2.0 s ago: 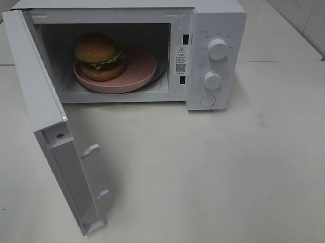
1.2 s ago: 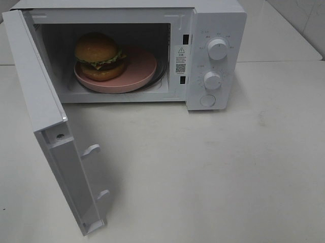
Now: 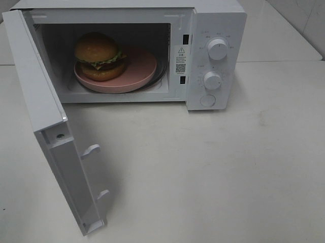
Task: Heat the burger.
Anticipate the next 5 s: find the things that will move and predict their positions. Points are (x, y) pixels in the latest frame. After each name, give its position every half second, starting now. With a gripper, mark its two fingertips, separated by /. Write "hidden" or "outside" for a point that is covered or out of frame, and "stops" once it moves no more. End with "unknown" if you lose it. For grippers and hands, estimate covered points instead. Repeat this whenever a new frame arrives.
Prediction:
white microwave door: (51, 113) (51, 113) (51, 113) (51, 113) (71, 101) (102, 79) (106, 71) (107, 66) (108, 63) stops
left gripper: outside outside outside outside (35, 86)/(37, 91) (78, 77)/(81, 81) (102, 62)/(106, 64) (127, 57)/(133, 58) (144, 67)/(151, 69) (158, 84)/(166, 86) (172, 101)/(182, 103)

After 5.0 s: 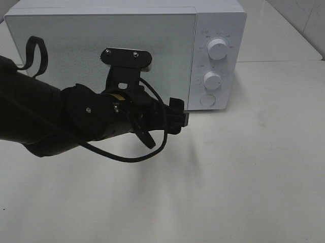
left gripper: (172, 101)/(182, 103) (125, 137)/(157, 141) (65, 163)/(109, 164) (17, 170)/(59, 165) outside outside outside outside outside outside outside

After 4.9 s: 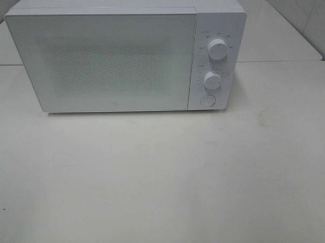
right gripper: outside outside outside outside (290, 59)/(320, 44) (268, 71)/(310, 63) (250, 81)/(297, 78) (231, 81)/(273, 82) (208, 80)/(245, 82) (196, 78)/(232, 80) (199, 78)/(227, 80)

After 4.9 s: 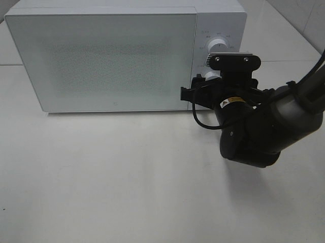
right gripper: (198, 78)/(228, 79) (201, 79)/(224, 80) (204, 80)/(221, 80) (204, 78)/(221, 83) (206, 76)/(219, 86) (209, 73)/(216, 88) (213, 72)/(212, 89) (215, 72)/(209, 89) (215, 72)/(209, 89) (214, 73)/(207, 97) (212, 75)/(212, 111)

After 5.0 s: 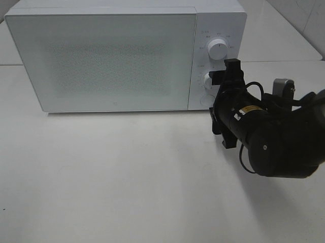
right gripper: (212, 75)/(212, 111) (197, 84)/(211, 119) (198, 113)/(216, 122) (219, 126)/(236, 120) (262, 124)/(272, 125) outside outside outside outside outside outside

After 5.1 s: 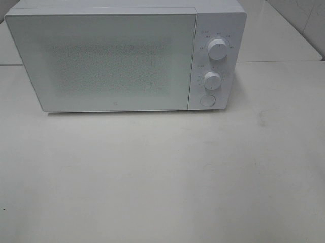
right gripper: outside outside (285, 44)/(290, 40) (271, 69)/(276, 66) (232, 90)/(237, 89) (207, 102)/(212, 102) (206, 103)/(211, 103) (213, 102)/(213, 108) (220, 107)/(220, 112) (220, 109)/(220, 113) (211, 109)/(211, 113)

